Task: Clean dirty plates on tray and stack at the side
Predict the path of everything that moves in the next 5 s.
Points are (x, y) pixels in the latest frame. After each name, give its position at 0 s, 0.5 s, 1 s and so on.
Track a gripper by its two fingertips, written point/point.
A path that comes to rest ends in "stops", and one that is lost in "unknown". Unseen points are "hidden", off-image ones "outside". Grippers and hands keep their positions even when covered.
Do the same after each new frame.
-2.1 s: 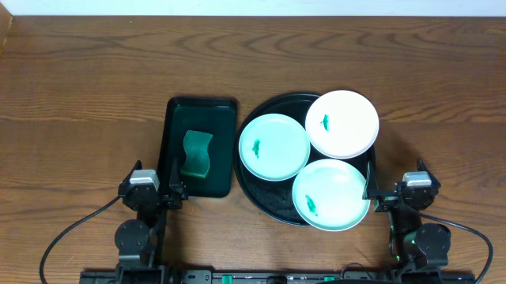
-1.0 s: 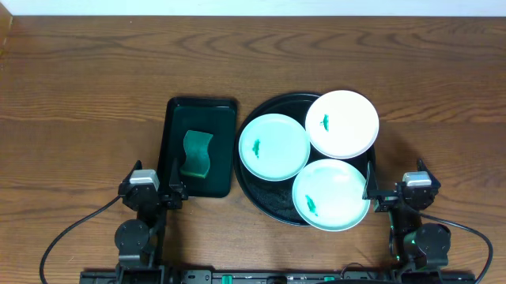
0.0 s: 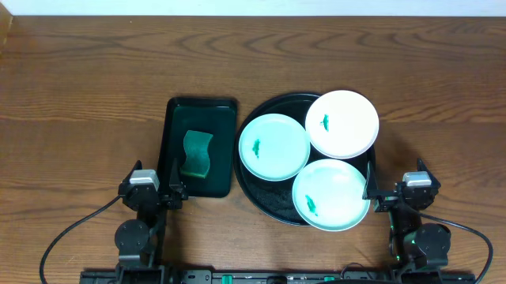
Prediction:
robot's left gripper: (141, 163)/(175, 161) (141, 163)/(175, 161) (141, 163)/(175, 161) (141, 163)/(175, 161) (141, 163)/(175, 161) (142, 162)/(176, 161) (120, 161)/(163, 164) (112, 144)/(158, 146) (139, 127)/(178, 128) (164, 133)/(176, 133) (170, 143)/(180, 142)
robot's right gripper: (370, 162)/(415, 160) (370, 162)/(415, 160) (370, 162)/(415, 160) (368, 163)/(413, 160) (366, 163)/(408, 162) (366, 165)/(409, 163) (375, 163)/(422, 158) (370, 143)/(418, 134) (347, 128)/(385, 126) (350, 126)/(360, 127) (327, 135)/(339, 135)

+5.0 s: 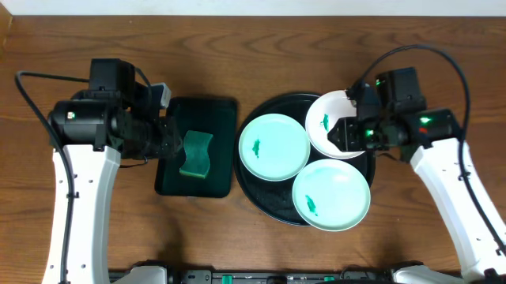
robot's left gripper: (170, 143)/(180, 142) (170, 139)/(181, 138) (169, 135)/(182, 134) (165, 135)/(186, 133) (162, 134)/(189, 131) (166, 143)/(192, 140) (167, 139)/(193, 137) stops
robot's right gripper: (327, 135)/(339, 135) (323, 127)/(335, 126) (319, 136)/(331, 135) (308, 143)/(325, 143) (312, 143)/(320, 144) (312, 147)/(321, 147) (309, 148)/(320, 148) (310, 148)/(320, 149) (311, 151)/(317, 152) (311, 149)/(317, 150) (307, 148)/(313, 149)

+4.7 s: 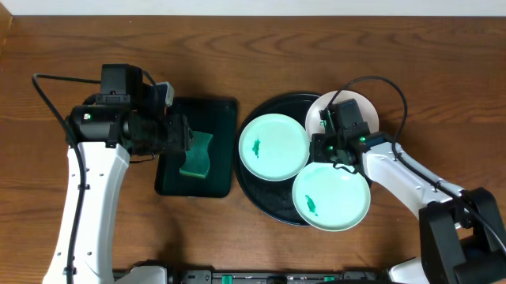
robot's left gripper: (166, 138)/(192, 136) (166, 138)/(192, 135) (166, 138)/(192, 135) (166, 138)/(192, 135) (166, 138)/(192, 135) (166, 135)/(192, 132) (177, 133)/(200, 130) (183, 143)/(203, 140) (183, 153)/(202, 150) (186, 148)/(202, 146) (187, 155)/(203, 153)

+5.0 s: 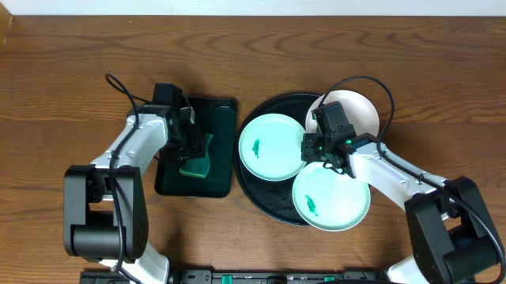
green sponge: (196, 154) (196, 154) (197, 155) (191, 143) (187, 133) (189, 134) (190, 135) (190, 131) (191, 127) (195, 132) (196, 133)
robot's left gripper: (187, 155)/(203, 153) (188, 156)/(202, 154) (191, 157)/(201, 155) (195, 155)/(197, 155) (183, 133)/(185, 133) (183, 136)/(186, 135) (190, 137)/(192, 137) (189, 128)/(192, 127) (191, 126)/(193, 126) (194, 132)/(197, 132) (195, 133)/(197, 133)

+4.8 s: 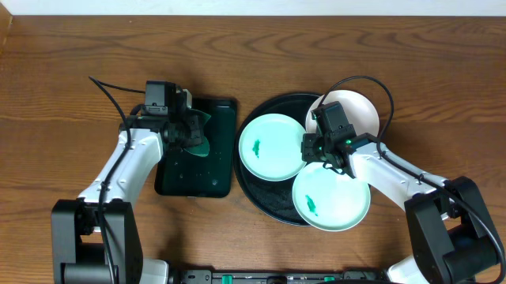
green sponge: (196, 133) (196, 134) (197, 134) (194, 128) (186, 117) (183, 124) (192, 144) (191, 143) (187, 138) (191, 136) (197, 135)
robot's left gripper: (195, 133)/(197, 133) (195, 133)/(197, 133) (195, 133)/(197, 133) (196, 135)/(198, 135) (184, 112)/(187, 112) (181, 122)/(184, 121) (191, 143)/(194, 143) (191, 145)/(193, 144) (185, 137)/(187, 136) (186, 145)/(188, 144) (186, 130)/(188, 130)

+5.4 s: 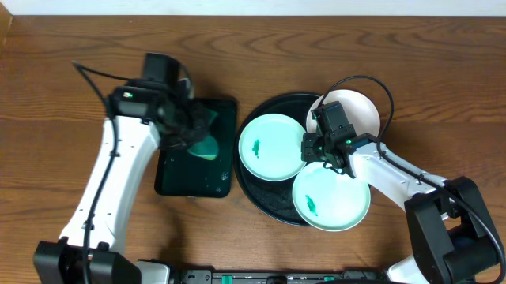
green sponge: (202, 134) (231, 138) (253, 141) (253, 142) (253, 145) (254, 146) (255, 146) (255, 146) (266, 149) (269, 140) (266, 139)
robot's left gripper: (204, 133)/(206, 132) (248, 127)/(251, 127) (251, 134)/(254, 134) (252, 137)/(254, 136) (250, 138)/(252, 138) (253, 141)/(256, 141) (254, 142)/(256, 142) (257, 143)/(259, 143) (271, 147)/(273, 147) (278, 134)/(280, 134) (264, 133)/(266, 133)

